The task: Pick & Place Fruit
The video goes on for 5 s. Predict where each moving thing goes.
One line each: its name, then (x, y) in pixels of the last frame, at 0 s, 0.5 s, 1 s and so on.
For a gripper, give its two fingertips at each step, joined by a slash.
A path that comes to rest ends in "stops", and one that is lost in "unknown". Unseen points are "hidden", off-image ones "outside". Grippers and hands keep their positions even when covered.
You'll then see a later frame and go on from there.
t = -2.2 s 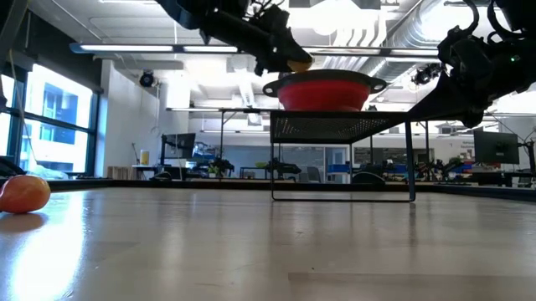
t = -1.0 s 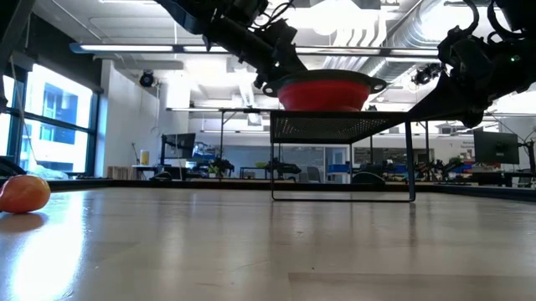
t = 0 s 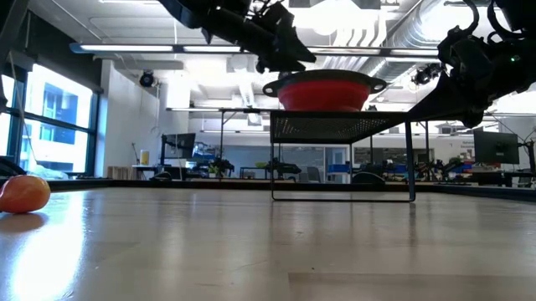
robot's left gripper: (304, 52)/(313, 42) (305, 41)/(309, 36) (284, 13)/(284, 13) (222, 13)/(222, 13) (171, 28)/(171, 28) (142, 42)/(142, 42) (98, 74)/(98, 74) (63, 53)/(63, 53) (71, 63)/(69, 58) (83, 68)/(75, 53) (77, 70)/(64, 45)

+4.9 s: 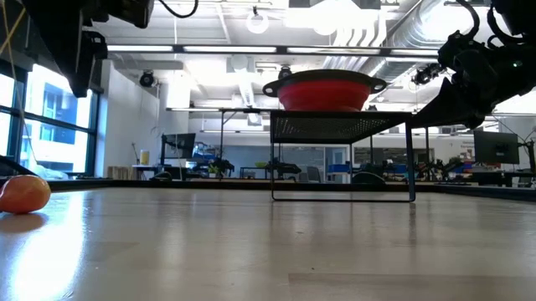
red-orange fruit: (24, 194) (24, 194) (24, 194) (24, 194) (24, 194) (23, 195) (22, 195) (21, 195) (22, 194) (23, 193) (39, 184)
robot's left gripper: (76, 70)/(62, 44) (43, 99)/(28, 80) (16, 123)/(29, 105) (15, 139)/(36, 127) (7, 166)/(24, 155) (3, 183)/(20, 176) (5, 183)/(21, 176) (3, 183)/(20, 176) (2, 183)/(13, 179) (2, 183)/(11, 180) (11, 178)/(19, 174)

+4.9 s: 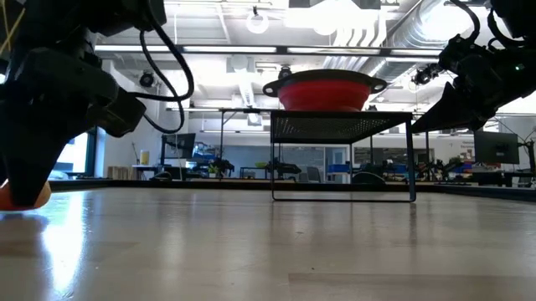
red-orange fruit: (24, 191) (152, 137) (278, 23) (293, 38) (305, 52) (311, 61) hidden hidden hidden hidden hidden
robot's left gripper: (4, 181)/(12, 178) (124, 136)/(129, 123) (274, 20)/outside outside (310, 37)/(314, 29) (314, 46)/(319, 38) (312, 48)/(321, 35) (314, 45)/(319, 38) stops

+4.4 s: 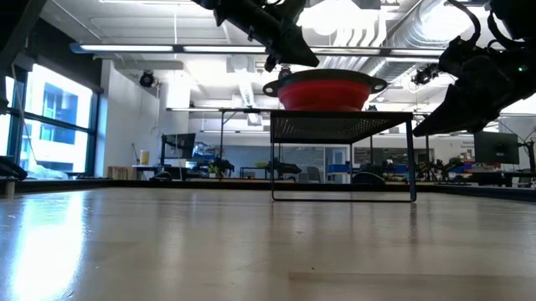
robot's left gripper: (316, 42)/(316, 42) (316, 42)/(316, 41) (308, 54)/(308, 54) (306, 22)/(307, 22) (252, 11)/(252, 10) (190, 10)/(190, 10) (156, 15)/(155, 15) (141, 19)/(141, 19) (144, 50)/(144, 50) (144, 74)/(144, 74) (144, 75)/(144, 75)
robot's right gripper: (413, 133)/(413, 133) (415, 134)/(415, 134) (414, 134)/(414, 134) (415, 135)/(415, 135) (415, 134)/(415, 134) (414, 134)/(414, 134) (414, 134)/(414, 134) (414, 134)/(414, 134) (414, 134)/(414, 134) (410, 128)/(410, 128) (414, 87)/(414, 87)

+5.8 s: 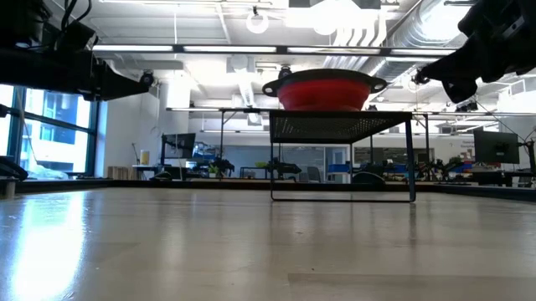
robot's right gripper: (423, 71)/(423, 71) (428, 69)/(428, 69) (427, 72)/(427, 72) (413, 81)/(413, 81) (412, 88)/(412, 88) stops

